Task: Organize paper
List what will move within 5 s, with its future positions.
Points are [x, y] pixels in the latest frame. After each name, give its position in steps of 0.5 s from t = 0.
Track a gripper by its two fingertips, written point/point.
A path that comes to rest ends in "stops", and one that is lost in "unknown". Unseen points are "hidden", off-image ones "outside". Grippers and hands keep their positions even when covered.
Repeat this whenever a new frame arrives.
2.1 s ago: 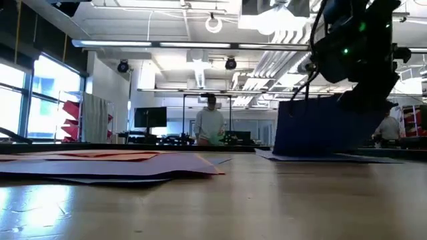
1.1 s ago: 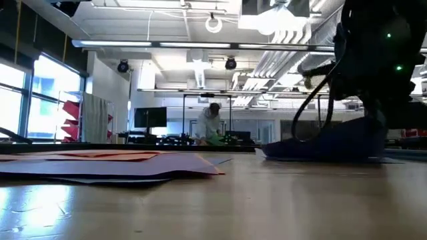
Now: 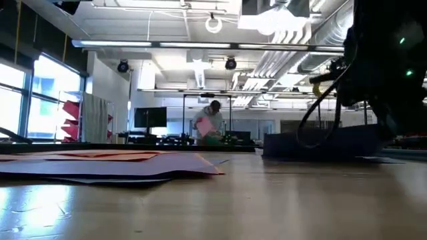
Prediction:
blue paper sheet: [324, 143] [323, 149] [330, 151] [333, 153] [320, 154] [318, 155] [327, 153] stops
left gripper: outside outside outside outside outside outside [119, 14]/[120, 11] [140, 25]/[142, 22] [178, 57]/[180, 53] [205, 88]/[207, 86] [223, 115]/[225, 113]
right gripper: [383, 137]/[382, 132] [376, 142]/[374, 137] [380, 147]/[379, 141] [374, 147]/[372, 140] [359, 149]/[355, 141] [355, 150]/[351, 142] [369, 148]/[359, 137] [374, 146]/[360, 135] [379, 125]/[364, 110] [367, 118]/[349, 103] [350, 131]/[324, 122]

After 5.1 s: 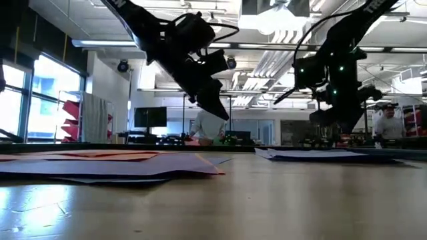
stack of blue paper: [324, 157] [324, 157] [324, 157] [322, 157] [316, 158] [312, 158] stops
left gripper: [226, 120]/[228, 118] [222, 116]/[224, 114] [227, 121]/[229, 119] [242, 128]/[244, 126] [237, 140]/[240, 139] [234, 146]/[237, 145] [237, 152]/[240, 150] [236, 152]/[239, 151] [237, 141]/[240, 139] [245, 123]/[247, 121] [248, 120]/[250, 118]
right gripper: [347, 133]/[319, 125] [301, 137]/[286, 131] [282, 135]/[275, 131] [309, 149]/[296, 146] [300, 150]/[293, 149] [319, 145]/[311, 142] [357, 149]/[348, 147] [348, 151]/[340, 150] [332, 144]/[326, 142] [340, 142]/[336, 139] [351, 148]/[347, 145]

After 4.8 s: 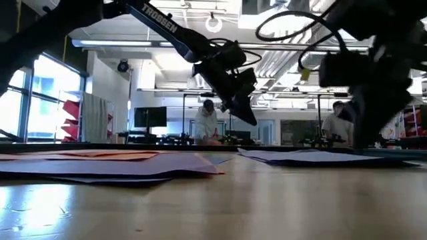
blue paper sheet: [320, 156] [317, 156] [314, 155] [311, 155] [315, 155] [319, 155] [322, 155] stops
stack of blue paper: [311, 158] [310, 158] [309, 158] [308, 157] [314, 157] [319, 157] stops
left gripper: [254, 125]/[256, 123] [238, 113]/[240, 111] [221, 100]/[224, 98] [205, 87]/[207, 85] [173, 88]/[175, 86] [146, 89]/[148, 87] [140, 85]/[142, 83] [130, 90]/[132, 88] [117, 102]/[120, 99] [111, 107]/[113, 103] [115, 102]/[118, 99]
right gripper: [360, 149]/[356, 147] [338, 146]/[334, 143] [316, 144]/[312, 140] [294, 141]/[290, 137] [307, 150]/[303, 147] [315, 154]/[312, 152] [306, 136]/[303, 134] [283, 142]/[272, 129] [250, 164]/[225, 132] [202, 167]/[179, 124] [221, 171]/[190, 120]

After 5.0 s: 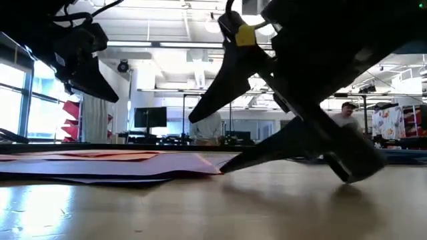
pink-purple paper sheet: [113, 165] [113, 165] [111, 164] [109, 162] [107, 160] [116, 132] [198, 116] [367, 182] [399, 183] [395, 175] [393, 172]
right gripper: [221, 171]/[190, 120] [217, 179]/[182, 136] [207, 170]/[183, 135] [197, 162]/[184, 133] [188, 154]/[184, 135] [198, 112]/[196, 106] [222, 55]/[220, 49] outside outside outside outside

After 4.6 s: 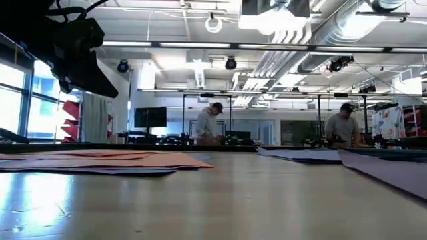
pink-purple paper sheet: [394, 173] [393, 172] [389, 171] [382, 172] stops
orange paper sheet: [120, 161] [120, 161] [120, 161] [120, 161] [120, 161] [120, 161] [122, 165] [126, 174] [130, 186] [126, 183] [117, 177]
pink-purple paper sheet: [93, 167] [93, 167] [93, 167] [93, 167] [93, 167] [93, 167] [99, 170] [110, 181] [120, 197] [120, 195] [119, 192]
blue paper sheet: [112, 168] [112, 168] [112, 168] [112, 168] [112, 168] [112, 168] [114, 173] [119, 187] [125, 205] stops
left gripper: [115, 98]/[118, 95] [113, 97]/[116, 93] [112, 96]/[115, 92] [111, 95]/[115, 92] [114, 89]/[117, 85] [106, 94]/[109, 91] [99, 106]/[103, 103] [103, 107]/[107, 104] [110, 103]/[113, 99] [124, 116]/[128, 112] [120, 167]/[125, 163]
right gripper: outside outside outside outside outside [183, 115]/[180, 109] [179, 155]/[175, 151] [250, 147]/[213, 142] [357, 109]/[267, 103] [294, 196]/[247, 152] [267, 195]/[230, 154]

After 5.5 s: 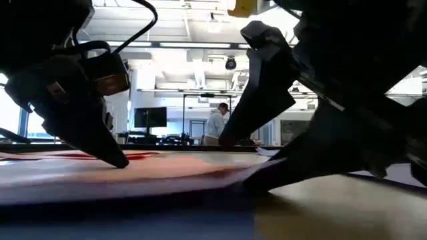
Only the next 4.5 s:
orange paper sheet: [113, 173] [111, 174] [112, 171] [120, 150] [137, 107] [148, 70] [140, 55] [99, 125] [97, 130] [95, 135]
pink-purple paper sheet: [117, 183] [122, 187] [122, 190] [121, 190] stops
right gripper: [244, 187]/[222, 145] [242, 175]/[225, 137] [222, 164]/[212, 140] [200, 130]/[196, 120] [195, 60]/[192, 53] [186, 8]/[184, 2] [165, 25]/[161, 11] [119, 116]/[116, 100] [117, 119]/[119, 100] [109, 130]/[119, 105]

